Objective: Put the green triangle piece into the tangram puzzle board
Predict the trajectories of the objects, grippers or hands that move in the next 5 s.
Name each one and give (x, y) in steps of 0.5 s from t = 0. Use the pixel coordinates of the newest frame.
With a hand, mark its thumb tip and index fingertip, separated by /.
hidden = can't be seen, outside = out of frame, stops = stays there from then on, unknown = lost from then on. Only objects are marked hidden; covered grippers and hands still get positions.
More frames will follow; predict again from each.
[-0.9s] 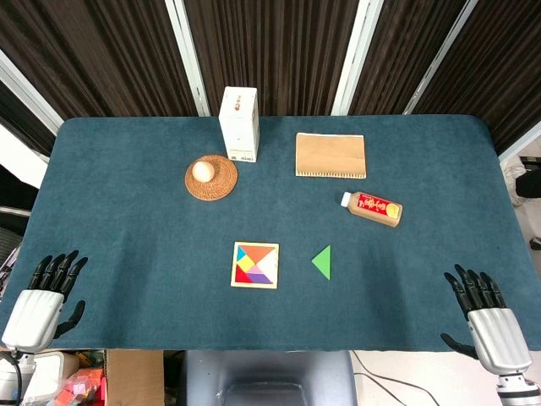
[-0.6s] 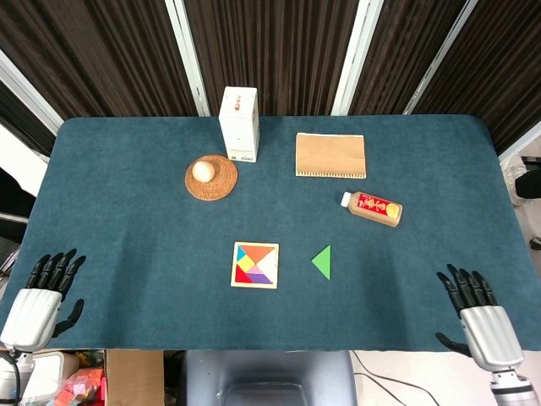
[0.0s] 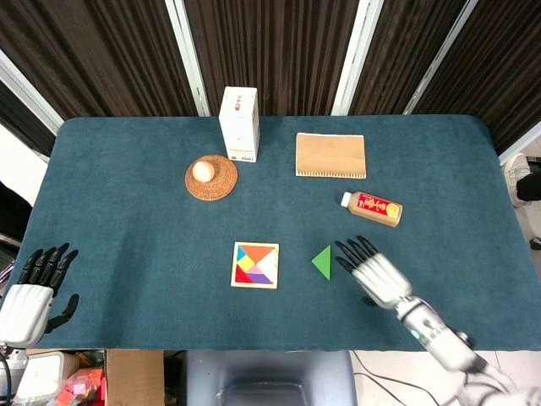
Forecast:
green triangle piece: (323, 262) (323, 262) (323, 262) (322, 262) (322, 262) (316, 261) (284, 258) hidden hidden hidden hidden
left robot hand: (75, 295)/(77, 251) (72, 294)/(73, 251) (69, 294)/(69, 249) (68, 293)/(67, 249) stops
right robot hand: (364, 299)/(336, 258) (335, 266)/(324, 250) (325, 261)/(315, 248) (322, 262)/(312, 248) (321, 262)/(311, 249) (317, 261)/(307, 246) (285, 257)/(275, 243) (272, 261)/(262, 248) (265, 265)/(255, 252) (264, 267)/(254, 255) (264, 269)/(254, 257)

